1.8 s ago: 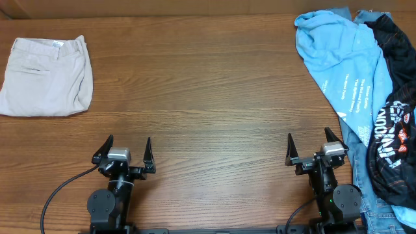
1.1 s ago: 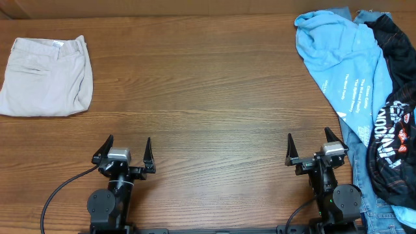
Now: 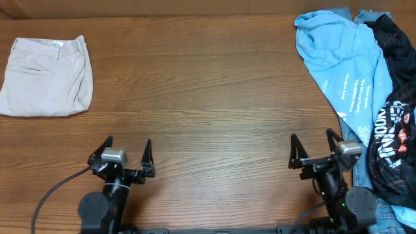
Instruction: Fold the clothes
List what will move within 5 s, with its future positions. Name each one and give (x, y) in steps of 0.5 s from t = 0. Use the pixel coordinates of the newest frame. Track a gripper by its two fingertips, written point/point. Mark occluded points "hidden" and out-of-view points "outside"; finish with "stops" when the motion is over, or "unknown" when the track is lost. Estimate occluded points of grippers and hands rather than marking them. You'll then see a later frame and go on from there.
black printed jersey: (398, 120) (398, 120) (398, 120) (398, 120) (398, 118) (398, 117) (385, 104) (321, 88) (288, 94) (278, 99) (278, 99)
robot's left gripper: (112, 136)/(149, 140) (108, 125)/(145, 128) (113, 124)/(149, 125) (116, 125)/(152, 126) (116, 125)/(152, 126) (116, 125)/(152, 126) (116, 125)/(152, 126) (116, 125)/(152, 126) (116, 124)/(151, 125) (141, 105)/(171, 106) (178, 124)/(202, 120)
robot's right gripper: (293, 135)/(327, 130) (300, 122)/(336, 124) (323, 114)/(356, 131) (391, 143)/(410, 174) (380, 152)/(399, 181) (387, 166)/(387, 166) (364, 116)/(364, 116) (248, 86)/(249, 86) (261, 83)/(275, 83) (321, 98)/(343, 105) (324, 101)/(347, 108)

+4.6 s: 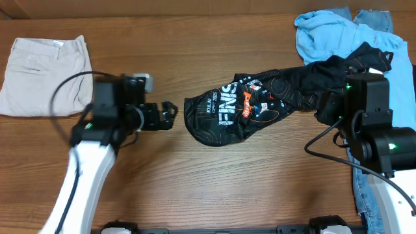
black printed jersey: (278, 99) (278, 99) (277, 99) (214, 105) (193, 113) (185, 116) (185, 116) (219, 101) (278, 96) (303, 111) (317, 129)
robot's left gripper: (150, 110)/(178, 110) (183, 125)/(205, 120) (190, 126)/(190, 126) (126, 98)/(128, 98) (116, 112)/(128, 107) (116, 112)/(128, 107) (115, 112)/(128, 108) (115, 109)/(128, 105) (137, 94)/(146, 91) (169, 86)/(183, 89) (176, 82)/(193, 86)
robot's right gripper: (323, 99)/(346, 106) (324, 101)/(347, 108) (323, 101)/(346, 109) (304, 102)/(327, 107) (280, 103)/(299, 107) (275, 103)/(292, 106) (282, 106)/(282, 106) (302, 45)/(302, 45) (335, 11)/(335, 11) outside outside

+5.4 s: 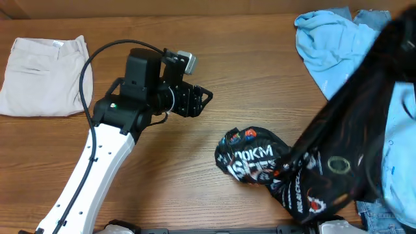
black printed jersey: (328, 143) (274, 101) (280, 102) (285, 104) (286, 104) (286, 104) (283, 103) (253, 90) (211, 76) (213, 85) (227, 96)
robot's left gripper: (192, 88)/(211, 95) (191, 84)/(207, 88) (187, 86)/(205, 90) (192, 100)/(210, 103) (195, 118)/(216, 120) (198, 120)/(216, 122) (208, 128)/(208, 128) (126, 31)/(126, 31) (41, 9)/(42, 9) (35, 5)/(35, 5) outside
robot's right gripper: (400, 6)/(400, 6) outside outside (389, 18)/(389, 18) (391, 19)/(392, 19) (391, 18)/(392, 19) (391, 18)/(392, 19) (394, 29)/(394, 29) (402, 35)/(402, 35) outside (372, 19)/(372, 19)

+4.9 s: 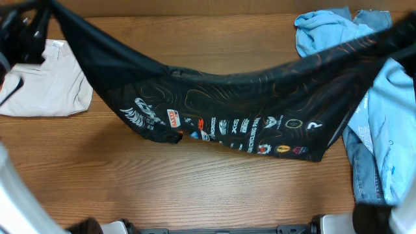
black printed jersey: (229, 101) (221, 75) (179, 7) (208, 45) (222, 60) (228, 69) (227, 80) (224, 91) (218, 98) (216, 95) (216, 95)
robot's left gripper: (50, 1)/(51, 1) outside outside (108, 20)/(108, 20) (129, 60)/(130, 60) (139, 95)/(139, 95) (123, 131)/(123, 131) (102, 148)/(103, 148) (83, 154)/(83, 154) (89, 128)/(90, 128) (105, 104)/(105, 104)
robot's right gripper: (390, 28)/(390, 28) outside outside (357, 28)/(357, 28) (335, 72)/(335, 72) (341, 103)/(341, 103) (345, 121)/(345, 121) (341, 143)/(341, 143) (339, 143)/(340, 143) (337, 116)/(337, 116) (320, 106)/(320, 107)

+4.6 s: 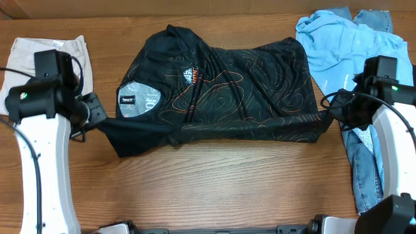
robot's left gripper: (93, 122)/(93, 122) (110, 103)/(110, 103) (133, 98)/(133, 98) (129, 93)/(129, 93) (122, 95)/(139, 89) (123, 90)/(148, 84) (127, 15)/(157, 15) (126, 35)/(147, 34) (132, 38)/(153, 37) (140, 44)/(159, 43) (151, 41)/(159, 41)
robot's right gripper: (334, 113)/(335, 114) (319, 105)/(319, 105) (315, 104)/(315, 104) (314, 96)/(315, 96) (307, 104)/(314, 106) (298, 84)/(320, 91) (296, 67)/(319, 71) (295, 70)/(318, 74) stops

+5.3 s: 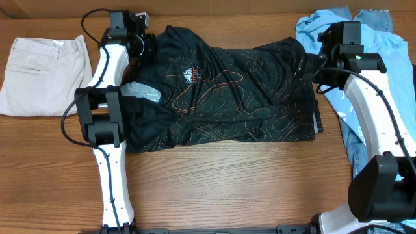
robot's left gripper: (156, 45)/(156, 45) (142, 44)/(143, 44) (147, 46)/(147, 46) (146, 47)/(146, 47) (146, 47)/(146, 47) (146, 47)/(146, 47) (146, 47)/(146, 47) (146, 47)/(146, 47) (148, 49)/(148, 49) (139, 41)/(139, 41) (136, 42)/(136, 42)
robot's right gripper: (296, 67)/(318, 72) (290, 39)/(311, 41) (291, 46)/(310, 48) (287, 49)/(304, 51) (293, 50)/(297, 50) (287, 48)/(302, 49) (279, 46)/(294, 46) (281, 47)/(293, 47) (287, 50)/(287, 50) (297, 45)/(298, 45) (305, 43)/(308, 43)

